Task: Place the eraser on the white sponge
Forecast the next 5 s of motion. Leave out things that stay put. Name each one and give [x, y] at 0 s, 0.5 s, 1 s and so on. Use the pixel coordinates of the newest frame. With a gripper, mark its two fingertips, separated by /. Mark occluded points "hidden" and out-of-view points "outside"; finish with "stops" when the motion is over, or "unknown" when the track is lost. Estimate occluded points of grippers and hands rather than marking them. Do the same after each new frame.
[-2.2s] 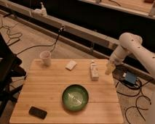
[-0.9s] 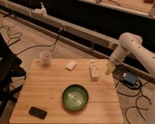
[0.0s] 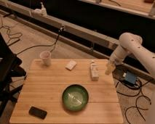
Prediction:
robot's right gripper: [107, 75]/[108, 67] [103, 76]/[104, 67] [90, 74]/[92, 65] [78, 80]/[79, 68] [65, 102]/[62, 86] [63, 104]/[60, 87] [51, 109]/[45, 93] [39, 119]/[33, 103] outside/[29, 109] [39, 123]/[34, 107] [43, 120]/[41, 105]

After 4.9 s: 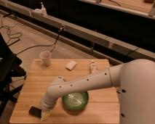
black eraser: [38, 113] [38, 113] [38, 113] [38, 113] [37, 112] [35, 110] [33, 106] [36, 96] [41, 89] [45, 83] [53, 72]
robot's right gripper: [42, 121]/[40, 105] [44, 120]/[43, 105] [44, 120]/[44, 105] [43, 121]/[43, 106] [42, 119]/[43, 107] [42, 114]/[42, 112] [41, 107]/[41, 105] [44, 97]/[43, 96] [50, 88]/[49, 87] [51, 86]/[51, 85] [61, 73]/[61, 73]

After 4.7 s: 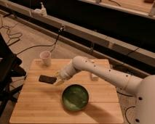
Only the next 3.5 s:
black eraser: [48, 79] [56, 67] [59, 64] [63, 61] [66, 61] [69, 62] [70, 62] [70, 62]
robot's right gripper: [56, 81]/[56, 80] [63, 70]/[64, 69] [68, 65]/[68, 64] [68, 65]/[68, 64] [72, 65]/[72, 65] [73, 67]/[76, 63] [73, 69]/[78, 61] [73, 69]/[78, 61]

